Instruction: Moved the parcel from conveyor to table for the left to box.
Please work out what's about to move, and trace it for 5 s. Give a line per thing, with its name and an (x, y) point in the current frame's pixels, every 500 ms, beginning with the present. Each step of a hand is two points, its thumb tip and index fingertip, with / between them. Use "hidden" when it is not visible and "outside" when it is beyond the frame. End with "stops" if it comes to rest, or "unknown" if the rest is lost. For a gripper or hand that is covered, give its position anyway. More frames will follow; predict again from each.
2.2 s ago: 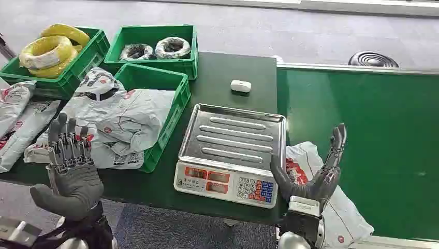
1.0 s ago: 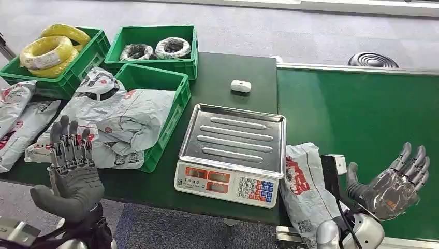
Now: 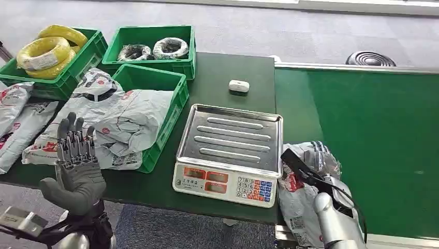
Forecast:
grey plastic parcel with red print: (319, 197) (317, 197) (315, 198) (314, 179) (322, 154) (330, 133) (289, 135) (242, 144) (254, 149) (279, 142) (308, 128)
left robot hand: (44, 183)/(64, 121) (33, 191)/(53, 127) (23, 199)/(42, 133) (13, 206)/(32, 136) (9, 207)/(29, 136) (16, 200)/(35, 130) (26, 190)/(44, 123) (36, 183)/(54, 120) (43, 184)/(61, 124) (47, 183)/(66, 124) (50, 181)/(69, 121)
right robot hand: (299, 160)/(314, 143) (295, 160)/(308, 144) (292, 160)/(301, 146) (302, 148)/(311, 132) (329, 130)/(339, 117) (350, 110)/(361, 102) (296, 106)/(302, 98) (238, 115)/(238, 106) (258, 114)/(260, 106) (293, 103)/(300, 94) (328, 91)/(340, 81)

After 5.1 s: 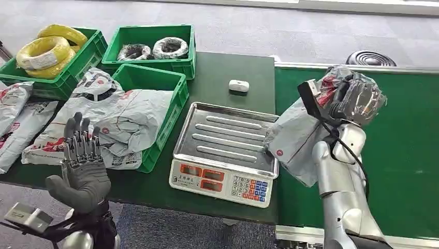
grey plastic parcel with red print: (313, 125) (285, 126) (279, 134) (274, 140) stops
left robot hand: (50, 180)/(70, 120) (46, 175)/(67, 113) (55, 176)/(76, 118) (61, 175)/(81, 119) (64, 175)/(84, 120) (67, 175)/(86, 120) (103, 170)/(112, 115) (166, 157)/(167, 104) (232, 152)/(233, 99) (281, 160)/(291, 106) (281, 163)/(300, 114)
right robot hand: (335, 89)/(348, 78) (289, 85)/(293, 76) (268, 97)/(270, 87) (251, 116)/(253, 106) (251, 108)/(279, 76) (251, 101)/(304, 47) (308, 147)/(396, 107) (345, 166)/(438, 161) (359, 162)/(438, 160) (375, 164)/(438, 167) (378, 166)/(438, 171)

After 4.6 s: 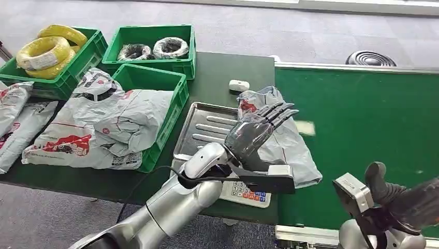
left robot hand: (283, 163)/(298, 111) (280, 163)/(301, 115) (281, 164)/(303, 116) (281, 165)/(303, 118) (281, 165)/(303, 118) (281, 165)/(303, 118) (274, 166)/(299, 122) (246, 142)/(256, 100) (233, 129)/(239, 87) (239, 136)/(242, 95) (246, 150)/(250, 107)
right robot hand: (377, 165)/(438, 169) (379, 166)/(438, 171) (380, 166)/(438, 171) (380, 166)/(438, 171) (380, 166)/(438, 171) (380, 166)/(438, 171) (378, 165)/(438, 170) (370, 163)/(438, 163) (368, 162)/(438, 161) stops

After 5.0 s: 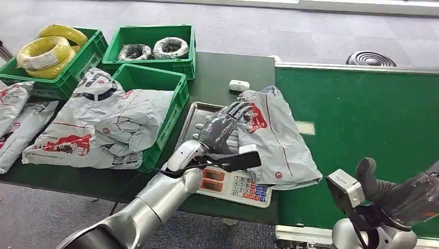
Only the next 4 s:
grey plastic parcel with red print: (276, 141) (278, 141) (276, 144) (271, 145) (252, 123) (207, 76) (176, 69) (155, 67) (98, 70)
steel scale tray: (229, 138) (229, 136) (229, 139) (228, 138) (222, 124) (204, 98) (182, 99) (168, 101) (142, 106)
left robot hand: (246, 150)/(250, 107) (250, 173)/(265, 136) (252, 181)/(262, 155) (252, 174)/(256, 155) (238, 155)/(236, 135) (204, 120)/(190, 98) (176, 110)/(163, 92) (161, 107)/(143, 90) (114, 96)/(95, 86)
right robot hand: (368, 161)/(438, 159) (368, 161)/(438, 158) (363, 158)/(438, 147) (360, 156)/(438, 143) (359, 156)/(437, 142) (358, 160)/(437, 144) (357, 163)/(437, 145) (356, 164)/(436, 146) (345, 162)/(424, 126)

